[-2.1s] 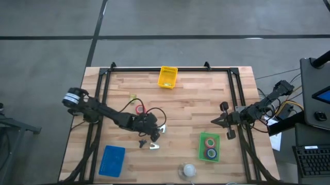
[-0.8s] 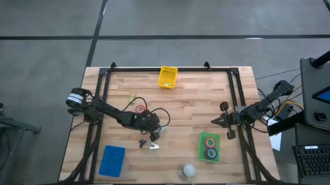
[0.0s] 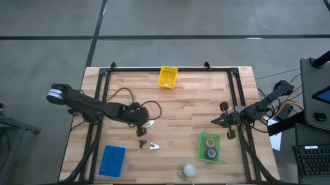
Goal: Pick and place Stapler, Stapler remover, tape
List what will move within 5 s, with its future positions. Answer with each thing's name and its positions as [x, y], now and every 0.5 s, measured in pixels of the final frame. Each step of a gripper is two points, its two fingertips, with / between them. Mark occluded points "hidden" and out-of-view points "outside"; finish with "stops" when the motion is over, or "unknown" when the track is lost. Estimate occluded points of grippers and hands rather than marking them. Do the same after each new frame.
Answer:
white staple remover: [148, 124] [136, 133] [124, 143] [112, 153] [113, 154] stops
robot's left gripper: [148, 121]/[148, 121] [133, 134]/[133, 134] [112, 153]/[112, 153] [111, 150]/[111, 150] [112, 152]/[112, 153] [116, 151]/[117, 154] [130, 130]/[131, 133] [134, 137]/[135, 140] [138, 141]/[138, 144] [140, 139]/[140, 142] [142, 140]/[142, 143]

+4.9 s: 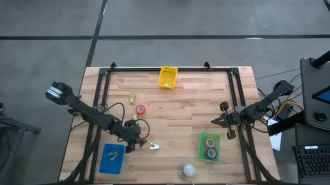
black staple remover: [142, 143] [142, 143] [143, 142] [137, 150] [119, 151] [114, 150] [115, 152] [117, 153] stops
robot's left gripper: [141, 140]/[141, 143] [142, 142]/[142, 144] [143, 143]/[143, 143] [136, 150]/[136, 150] [116, 154]/[116, 154] [113, 152]/[113, 152] [114, 153]/[114, 153] [120, 151]/[120, 153] [136, 137]/[136, 140] [149, 137]/[149, 139] [154, 138]/[154, 143]

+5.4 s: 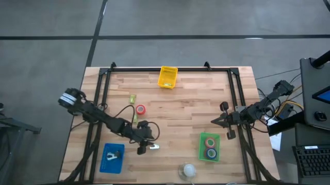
white staple remover: [154, 146] [154, 146] [153, 147] [138, 158] [119, 167] [113, 162] [113, 159] stops
robot's left gripper: [155, 140]/[154, 144] [155, 141]/[155, 144] [155, 143]/[155, 144] [139, 157]/[139, 158] [117, 163]/[117, 163] [111, 160]/[111, 160] [112, 157]/[112, 158] [112, 156]/[113, 158] [123, 140]/[122, 143] [131, 121]/[134, 124] [132, 117]/[138, 121]

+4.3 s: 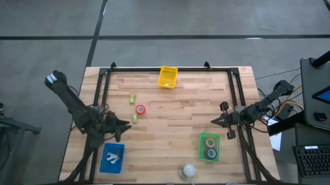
small green stapler: [135, 118] [135, 118] [135, 118] [135, 117] [137, 116] [144, 114] [153, 102] [162, 84] [166, 78] [167, 79] [167, 81]
robot's left gripper: [129, 122]/[131, 126] [132, 116]/[137, 120] [133, 117]/[139, 121] [133, 117]/[138, 120] [135, 118]/[138, 120] [142, 118]/[144, 121] [152, 98]/[154, 100] [160, 81]/[163, 83] [166, 74]/[169, 76] [168, 78]/[170, 80] [165, 77]/[170, 80]

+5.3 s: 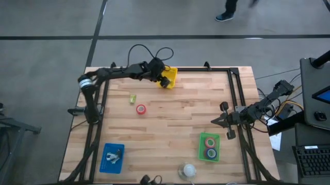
small green stapler: [133, 99] [133, 99] hidden hidden hidden hidden hidden hidden hidden [166, 77] [168, 80]
robot's left gripper: [162, 76]/[167, 80] [141, 91]/[144, 96] [131, 96]/[136, 100] [132, 96]/[137, 100] [131, 98]/[137, 101] [131, 98]/[136, 101] [134, 98]/[137, 100] [142, 90]/[145, 92] [156, 81]/[158, 83] [164, 77]/[167, 79] [164, 77]/[166, 79]

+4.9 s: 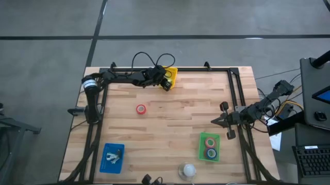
red tape roll: [141, 109] [141, 109] [141, 109] [141, 109] [141, 109] [141, 109] [148, 107] [157, 104] [163, 99] [169, 97] [175, 99]
robot's left gripper: [164, 77]/[167, 79] [163, 77]/[168, 81] [151, 88]/[155, 92] [138, 99]/[142, 104] [138, 103]/[142, 107] [138, 104]/[142, 107] [145, 103]/[146, 104] [156, 101]/[156, 101] [162, 96]/[163, 97] [165, 90]/[166, 91] [173, 94]/[174, 96]
robot's right gripper: [211, 122]/[211, 122] [211, 122]/[211, 122] [211, 122]/[211, 122] [211, 122]/[211, 122] [211, 122]/[211, 122] [211, 122]/[211, 122] [211, 122]/[211, 122] [216, 117]/[216, 117] [213, 110]/[213, 108] [209, 106]/[210, 102] [203, 106]/[205, 101]

